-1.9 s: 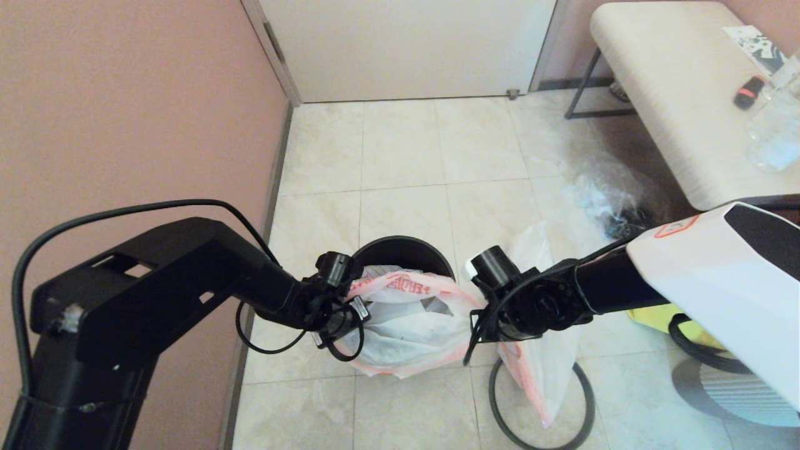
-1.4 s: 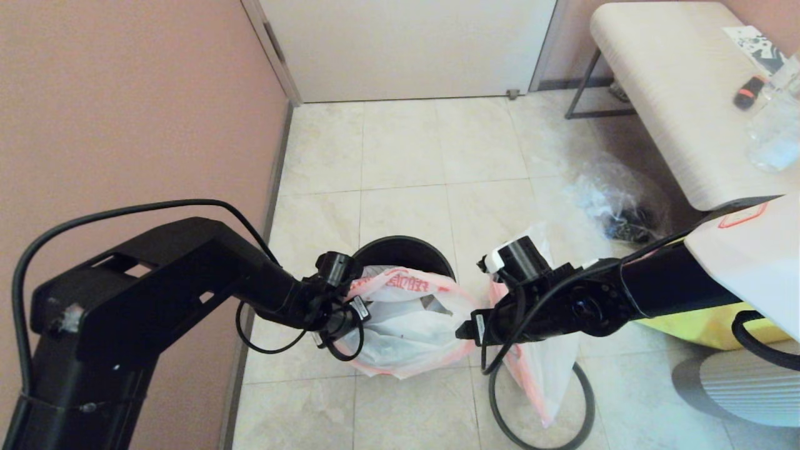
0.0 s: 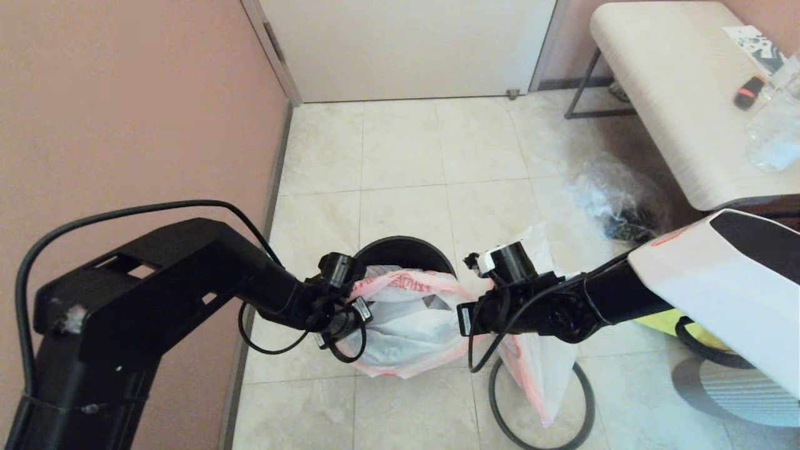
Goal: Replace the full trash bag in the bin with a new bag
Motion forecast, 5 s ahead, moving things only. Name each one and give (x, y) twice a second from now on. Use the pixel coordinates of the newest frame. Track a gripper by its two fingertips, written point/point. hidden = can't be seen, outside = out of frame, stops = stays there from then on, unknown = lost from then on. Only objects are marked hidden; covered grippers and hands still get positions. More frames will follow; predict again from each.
white trash bag with red print: (410, 321) (411, 321) (416, 326) (421, 332) (426, 337) (432, 342) (436, 346) (436, 345) (436, 342) stops
black round trash bin: (406, 300) (407, 303) (412, 312) (420, 322) (425, 329) (430, 335) stops
robot's left gripper: (352, 327)/(358, 324) (355, 330)/(360, 327) (362, 338)/(368, 335) (369, 342)/(374, 340) (375, 348)/(380, 346) (383, 352)/(389, 351) stops
robot's right gripper: (463, 316)/(464, 316) (465, 297)/(465, 297) (475, 275)/(476, 275) (476, 275)/(477, 275) (476, 276)/(477, 276) (455, 266)/(456, 266) (456, 272)/(457, 272) (450, 296)/(451, 296) (446, 289)/(447, 289) (443, 275)/(444, 275) (434, 257)/(435, 257)

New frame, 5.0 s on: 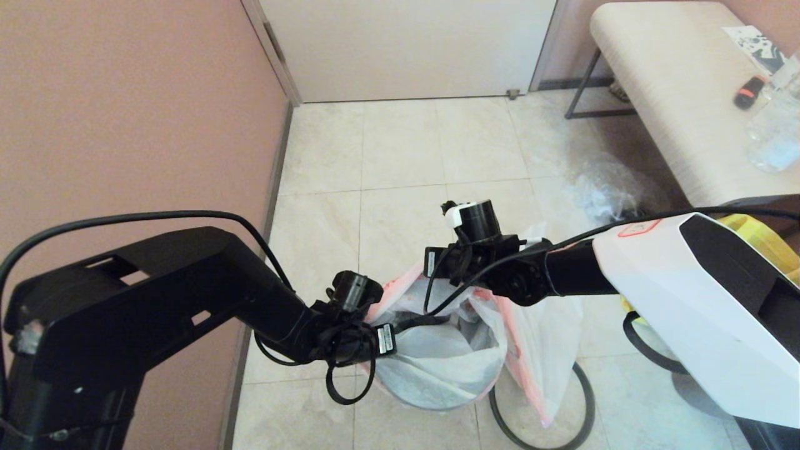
white trash bag with red print: (436, 337) (436, 337) (435, 336) (437, 338) (444, 346) (446, 351) (449, 353) (448, 350) (443, 338) (437, 326) (432, 318)
black round trash bin: (434, 337) (434, 337) (434, 336) (435, 338) (442, 345) (445, 350) (448, 352) (447, 351) (442, 339) (436, 328) (432, 320)
robot's left gripper: (382, 348)/(387, 347) (383, 345)/(388, 344) (380, 338)/(385, 337) (381, 341)/(387, 340) (387, 346)/(392, 345) (389, 347)/(395, 346) (393, 347)/(398, 347) (391, 343)/(397, 343) (386, 337)/(392, 336) (381, 326)/(387, 325) (373, 319)/(378, 318)
robot's right gripper: (434, 257)/(435, 257) (444, 262)/(444, 262) (464, 271)/(464, 271) (442, 270)/(443, 270) (431, 289)/(432, 288) (423, 281)/(424, 281) (418, 278)/(418, 277) (445, 271)/(446, 271) (461, 277)/(462, 277) (497, 276)/(498, 276) (520, 262)/(521, 262)

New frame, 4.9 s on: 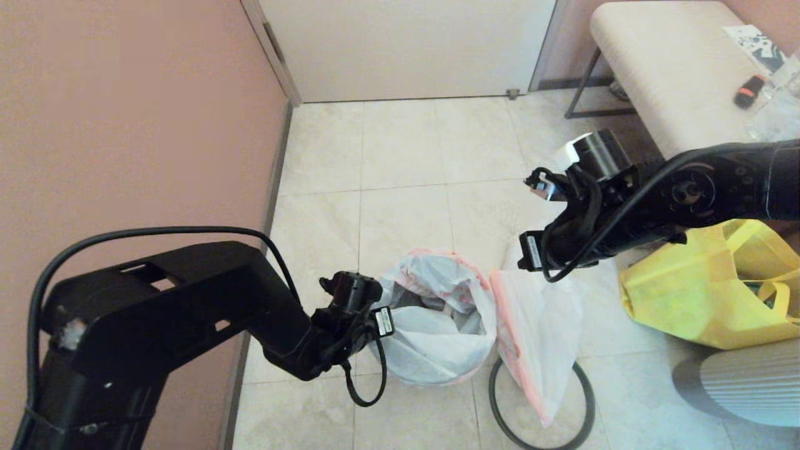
robot's left gripper: (374, 319)/(380, 317) (363, 320)/(387, 314) (357, 301)/(393, 291) (337, 280)/(338, 280) (334, 284)/(335, 284) stops
robot's right gripper: (521, 263)/(521, 263) (526, 270)/(527, 270) (503, 274)/(504, 274) (444, 283)/(445, 283) (424, 327)/(424, 326) (429, 353)/(429, 353) (429, 365)/(430, 365) (542, 349)/(543, 348) (588, 334)/(589, 333) (590, 367)/(593, 367) (575, 382)/(598, 373)

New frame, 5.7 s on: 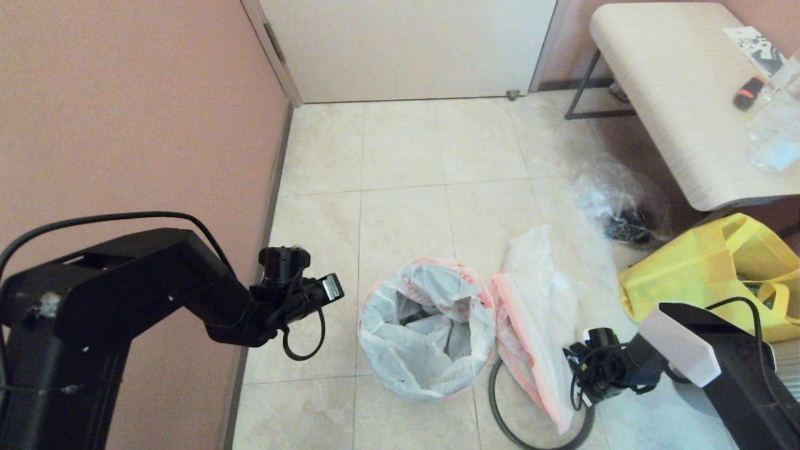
gray bin rim ring: (541, 399) (574, 370) (607, 341) (613, 272) (563, 189) (475, 293) (435, 331) (428, 327) (429, 331) (419, 330) (427, 334)
robot's right gripper: (589, 394)/(600, 388) (608, 403)/(610, 402) (667, 350)/(669, 349) (717, 250)/(721, 249) (663, 195)/(666, 196) (546, 297)/(549, 297) (497, 323)/(499, 323) (489, 316)/(491, 316) (488, 314)/(491, 313) (479, 307)/(481, 307) (487, 311)/(489, 310)

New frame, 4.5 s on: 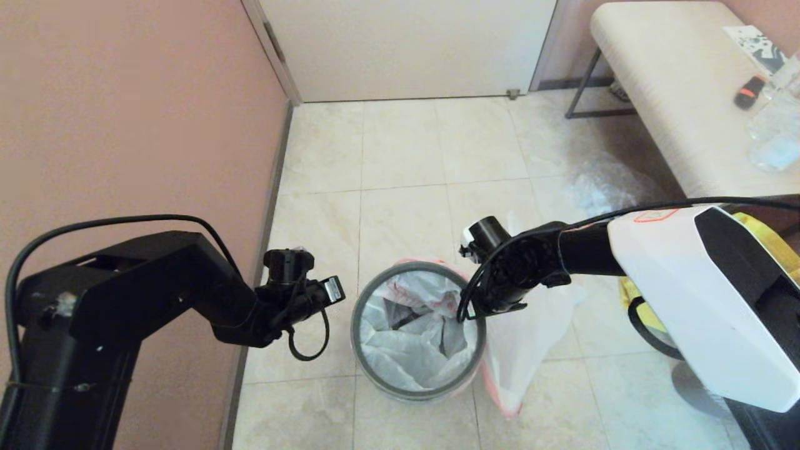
robot's left gripper: (336, 289)/(337, 289) (336, 289)/(337, 289) (336, 289)/(337, 289) (336, 289)/(337, 289) (340, 290)/(340, 290) (338, 293)/(339, 293) (355, 303)/(356, 303) (365, 313)/(365, 313) (370, 325)/(370, 324) stops
robot's right gripper: (479, 308)/(481, 307) (487, 310)/(489, 310) (487, 315)/(493, 313) (475, 314)/(507, 307) (480, 316)/(506, 317) (479, 324)/(480, 324) (476, 312)/(477, 312) (479, 303)/(480, 303) (480, 302)/(481, 302) (478, 320)/(478, 320) (480, 320)/(480, 320)

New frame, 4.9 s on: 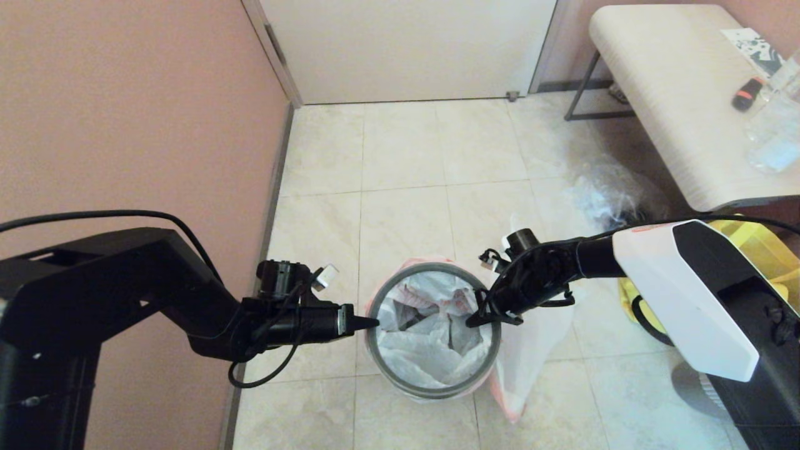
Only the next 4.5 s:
robot's left gripper: (371, 324)/(372, 324) (370, 323)/(371, 323) (338, 259)/(339, 259) (99, 233)/(100, 233) outside outside outside outside stops
robot's right gripper: (480, 322)/(480, 322) (470, 305)/(471, 305) (578, 257)/(579, 257) outside outside outside outside outside outside outside

